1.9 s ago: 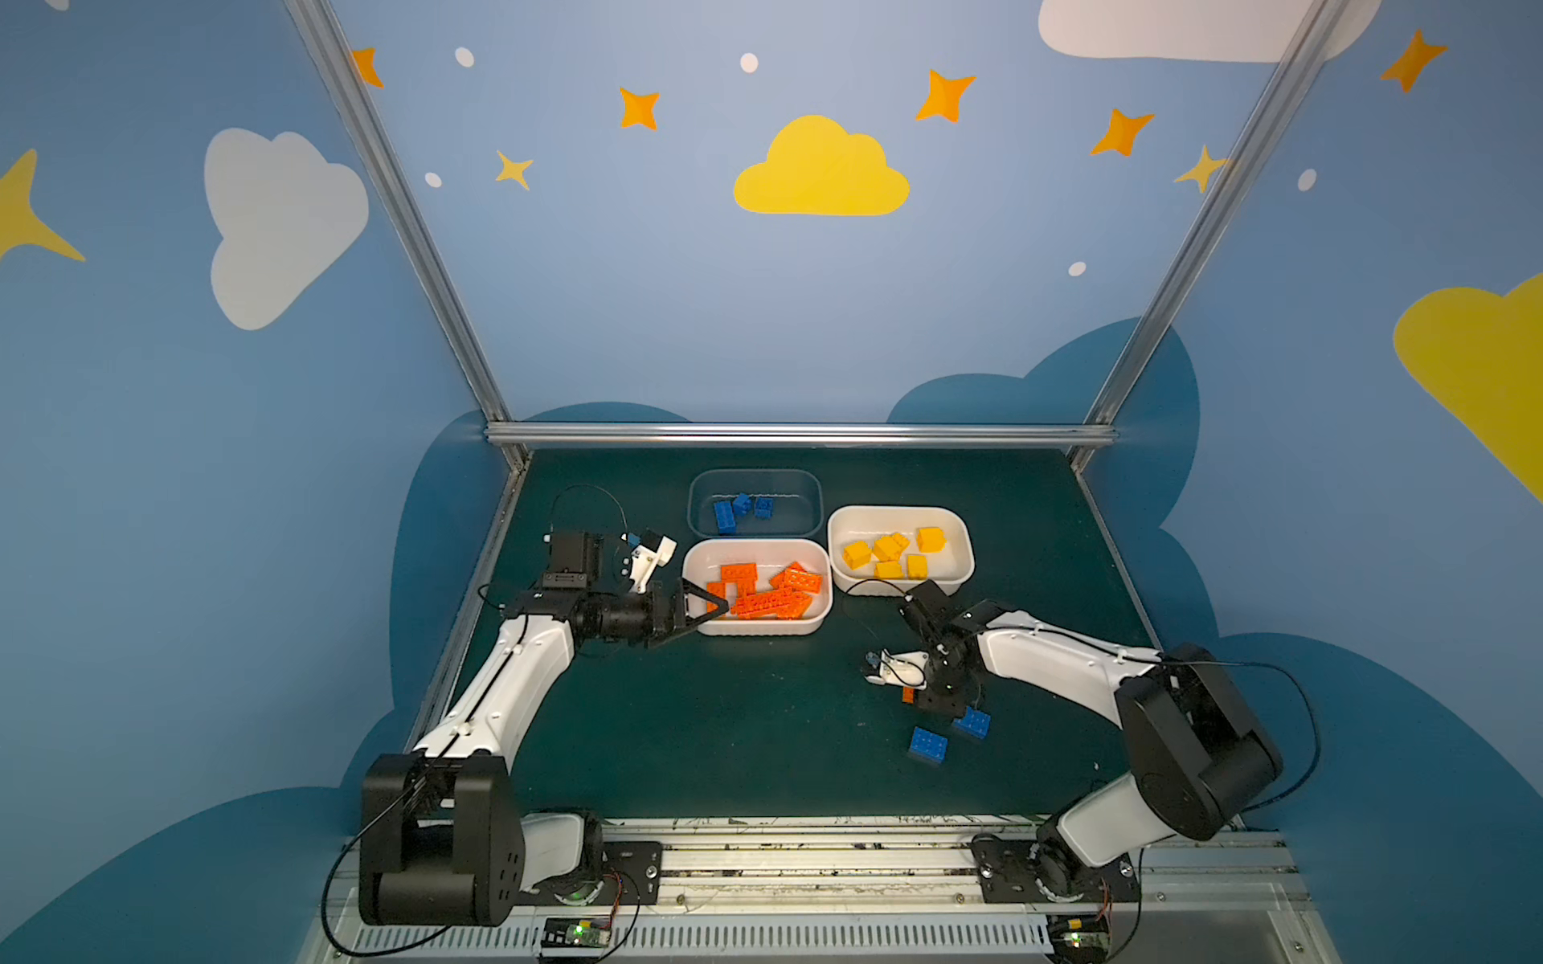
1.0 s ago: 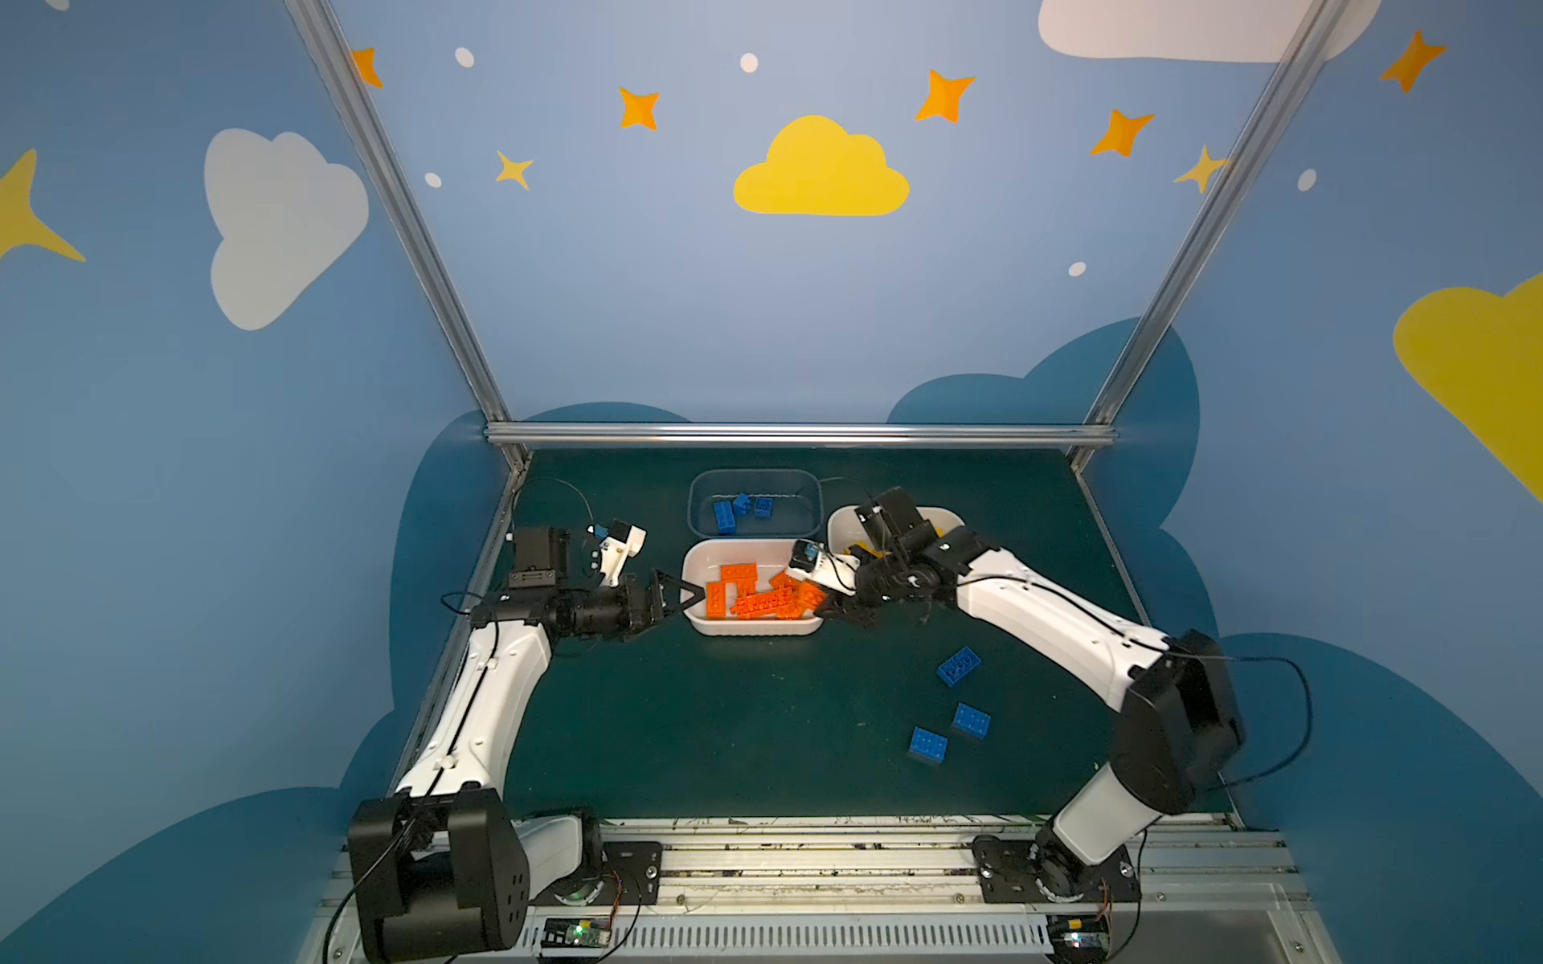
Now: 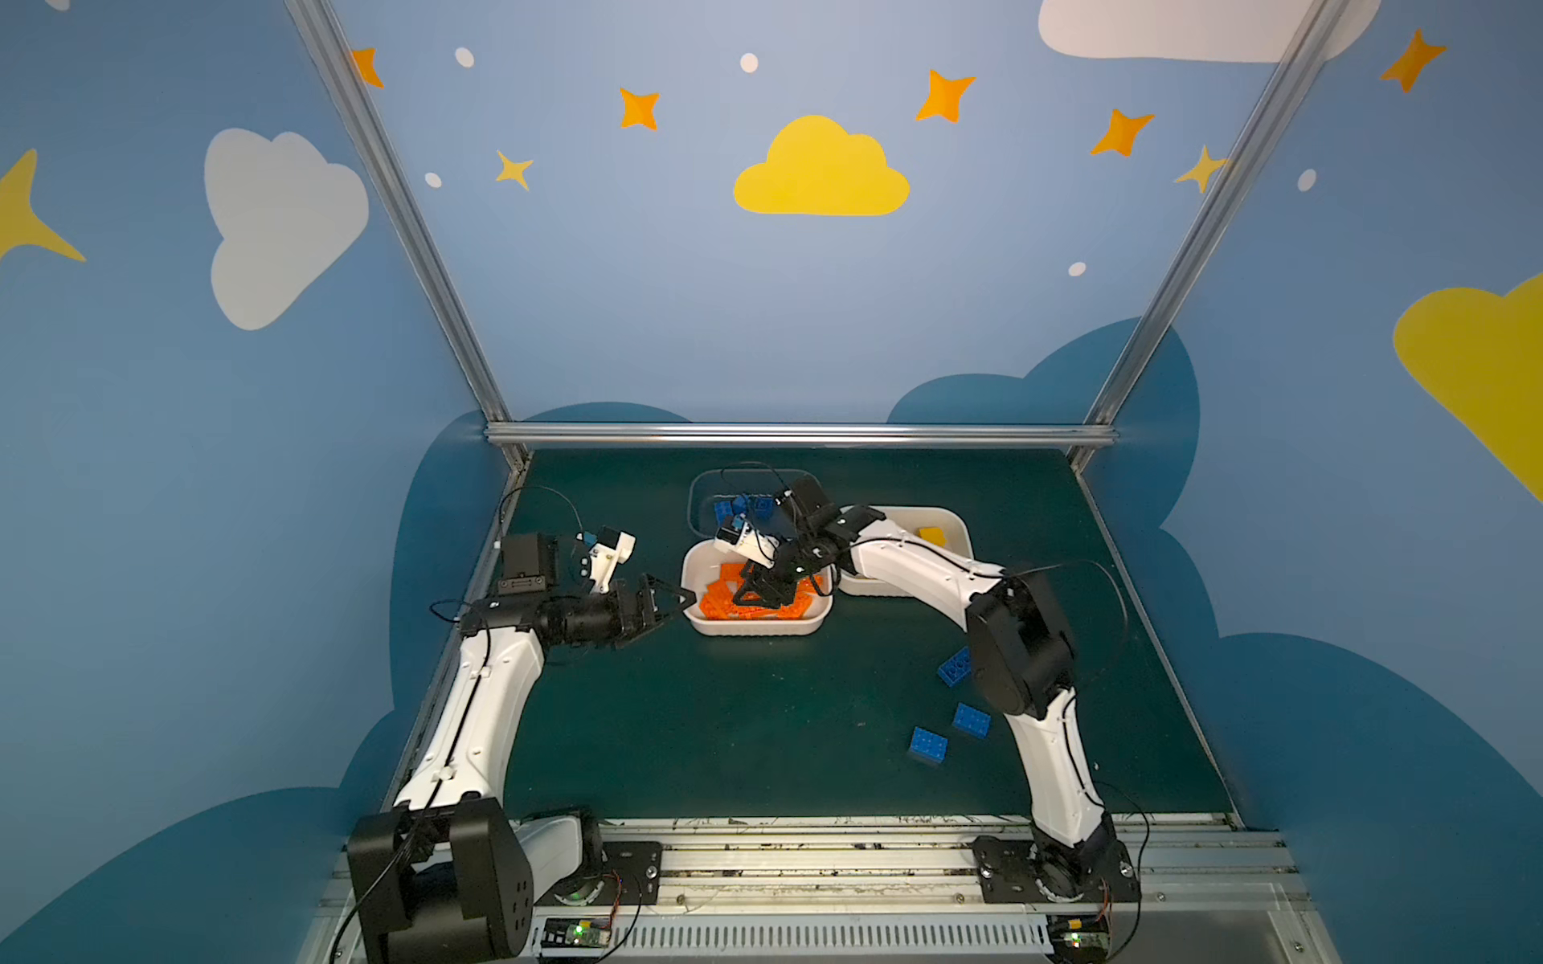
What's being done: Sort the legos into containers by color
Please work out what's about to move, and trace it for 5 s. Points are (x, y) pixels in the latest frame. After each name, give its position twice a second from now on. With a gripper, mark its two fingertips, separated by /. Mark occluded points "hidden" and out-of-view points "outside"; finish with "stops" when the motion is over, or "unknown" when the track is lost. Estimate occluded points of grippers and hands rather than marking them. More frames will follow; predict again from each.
blue lego brick: (928, 747) (928, 747) (928, 747) (928, 747) hidden hidden (825, 595) (795, 534) (787, 520) stops
left gripper: (697, 598)/(697, 593) (714, 605)/(714, 600) (724, 610)/(724, 605) (728, 610)/(728, 605) (732, 612)/(732, 607) (733, 612)/(733, 607) (728, 602)/(728, 597) (713, 572)/(713, 567) (707, 557)/(707, 552) (708, 554)/(708, 549) (733, 579)/(733, 574)
right gripper: (733, 600)/(755, 583) (840, 653)/(863, 638) (899, 710)/(929, 699) (897, 737)/(938, 727) (908, 758)/(944, 746) (909, 754)/(939, 746) (844, 643)/(868, 643) (788, 535)/(807, 539) (774, 509)/(800, 516) (804, 513)/(827, 523) (920, 579)/(936, 596)

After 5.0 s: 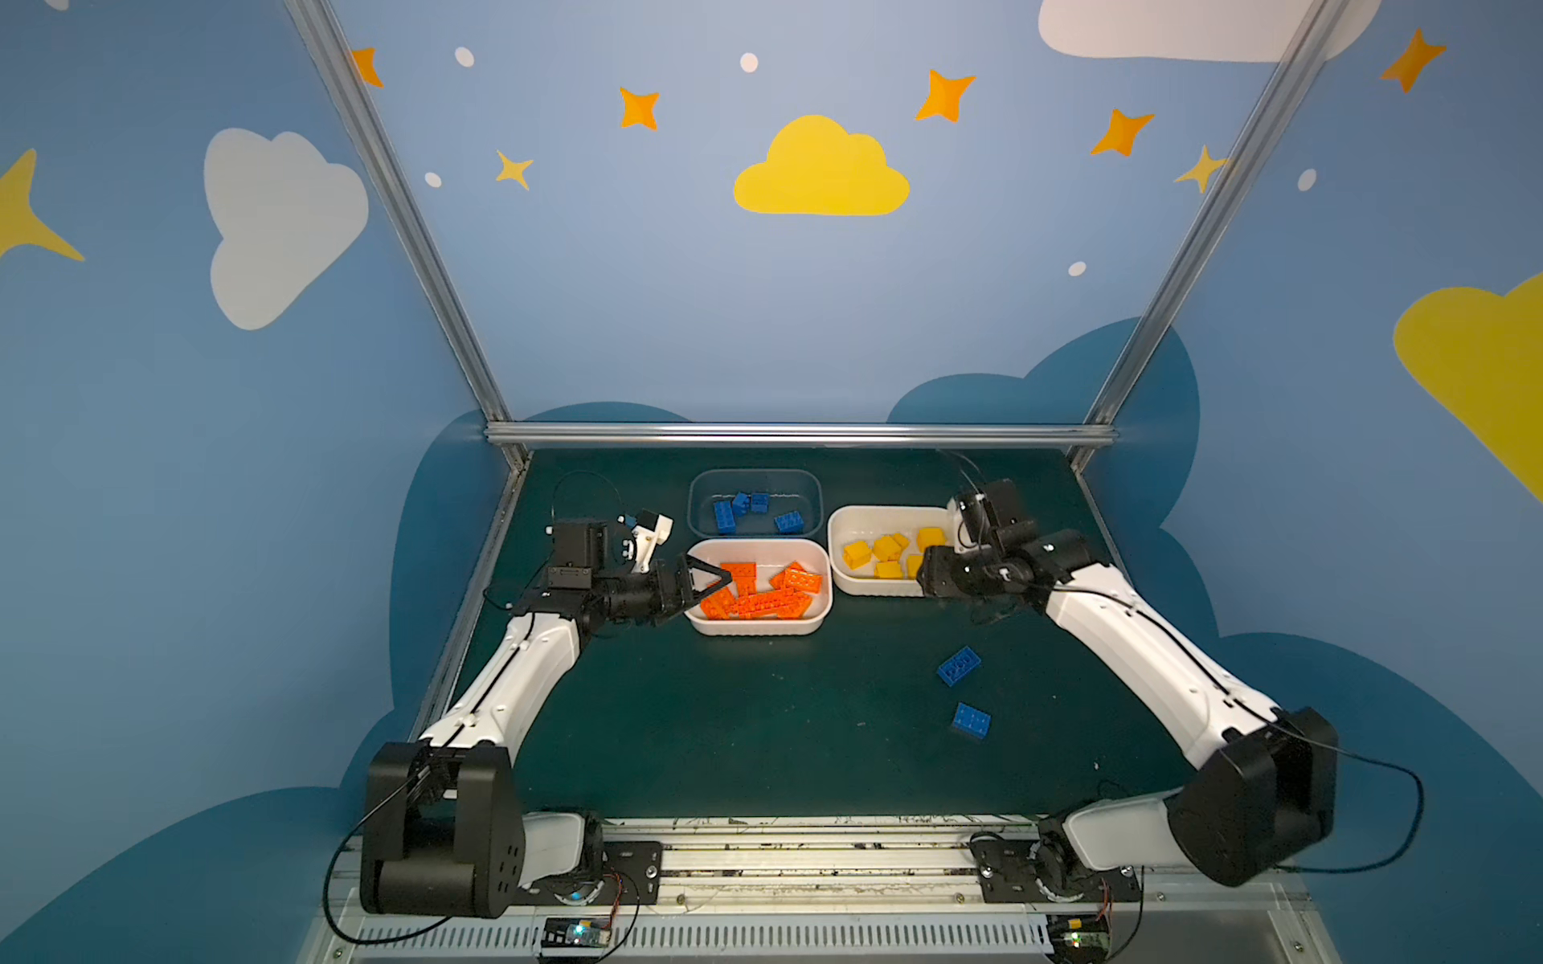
long blue lego brick: (960, 665) (960, 665) (946, 652) (893, 574) (825, 515) (795, 512) (779, 511) stops
left gripper: (733, 578)/(733, 574) (733, 588)/(733, 583) (733, 588)/(733, 583) (735, 585)/(735, 580) (735, 583)/(735, 578) (735, 586)/(735, 581) (738, 589)/(738, 584) (743, 592)/(743, 587) (746, 600)/(746, 595) stops
right gripper: (919, 574)/(933, 590) (943, 656)/(974, 682) (934, 642)/(958, 661) (881, 565)/(903, 582) (816, 504)/(835, 518) (785, 495)/(804, 511) (803, 526)/(824, 543) (889, 612)/(914, 630) (935, 671)/(963, 682) (951, 706)/(981, 705) (959, 719)/(983, 711)

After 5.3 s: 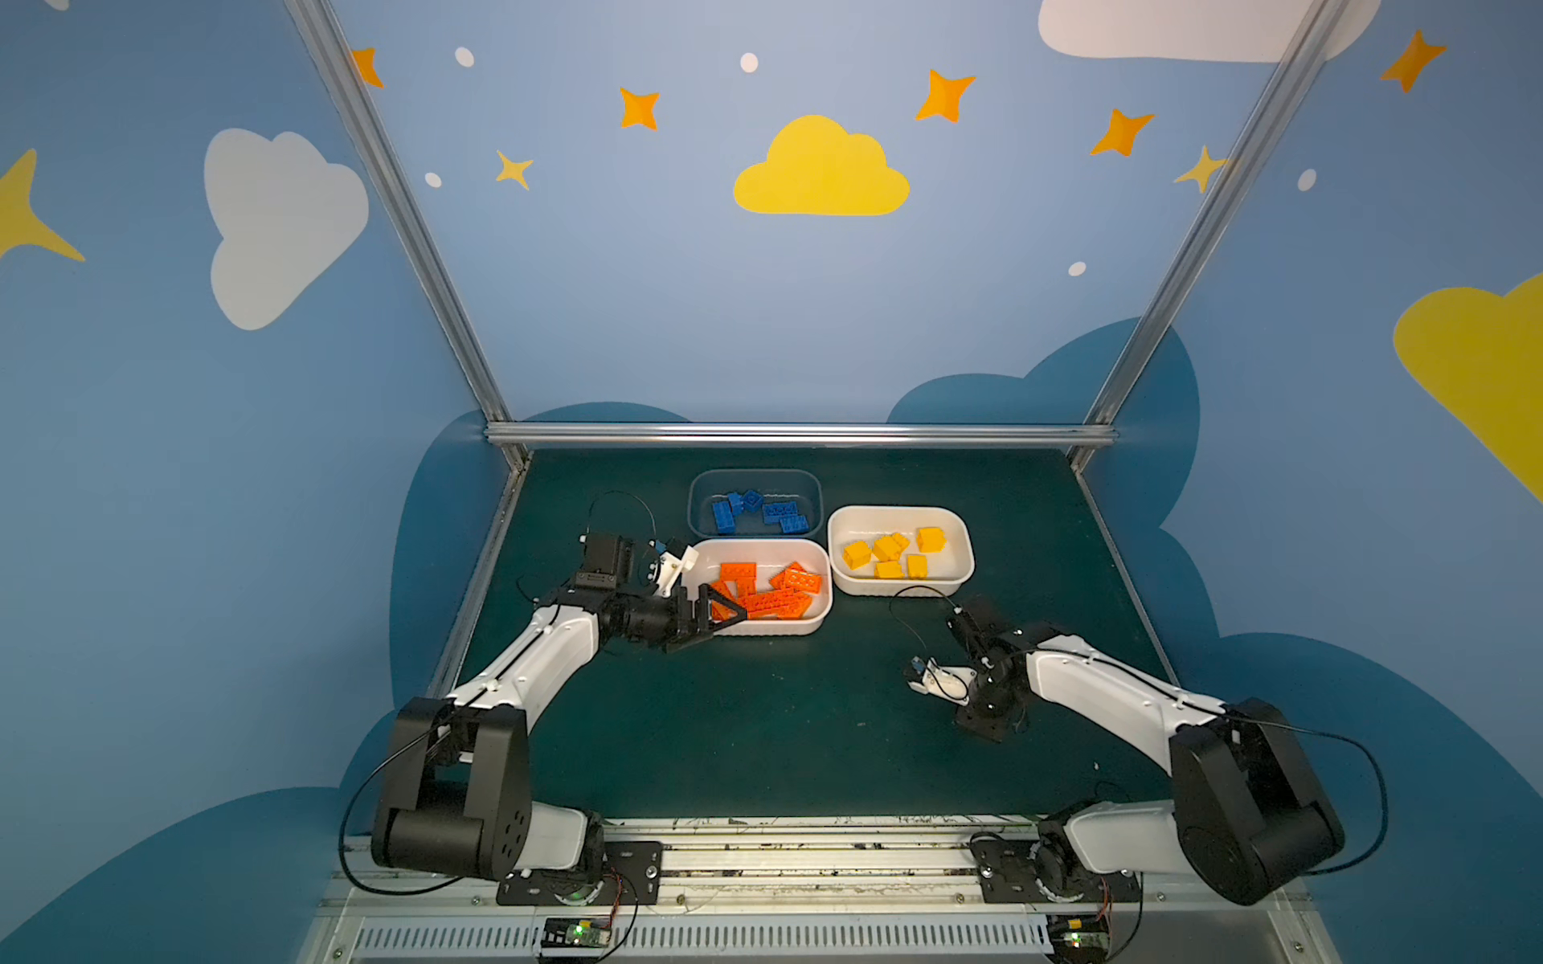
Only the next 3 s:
blue lego brick: hidden (916, 602) (793, 506) (765, 513) (752, 525) stops
left gripper: (747, 615)/(747, 610) (743, 600)/(743, 595) (730, 588)/(730, 583) (728, 588)/(728, 583) (707, 577)/(707, 572) (671, 577)/(671, 573) (660, 601)/(660, 596)
right gripper: (964, 728)/(984, 716) (916, 615)/(928, 595) (791, 516)/(805, 499) (761, 516)/(775, 499) (792, 501)/(804, 487) (908, 536)/(910, 520) (984, 616)/(986, 597)

